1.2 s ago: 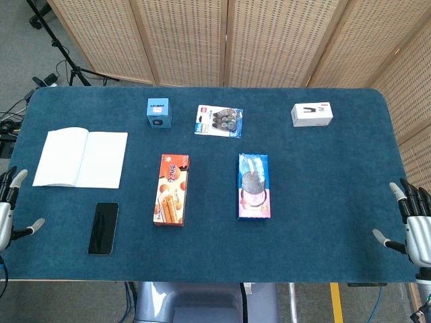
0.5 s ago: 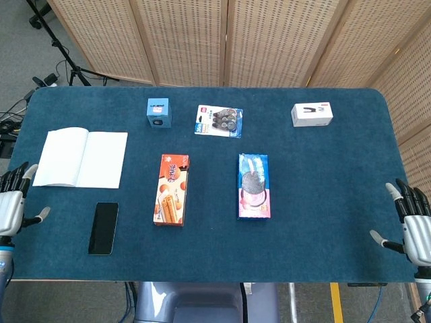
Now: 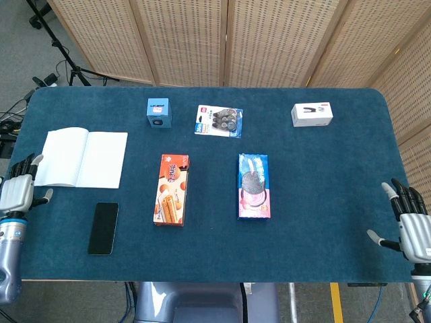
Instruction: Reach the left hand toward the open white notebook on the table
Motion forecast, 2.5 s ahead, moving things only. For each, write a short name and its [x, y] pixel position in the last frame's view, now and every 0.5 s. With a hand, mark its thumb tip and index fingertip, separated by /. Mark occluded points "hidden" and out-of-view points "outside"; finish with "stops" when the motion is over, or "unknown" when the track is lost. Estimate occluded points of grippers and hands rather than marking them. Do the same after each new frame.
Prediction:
white notebook: [82, 158] [82, 158] [82, 158] [82, 157] [80, 152] [96, 150]
left robot hand: [52, 190]/[42, 155] [65, 188]/[57, 156] [62, 188]/[54, 157] [59, 185]/[51, 154] [55, 176]/[51, 147] [75, 177]/[87, 152]

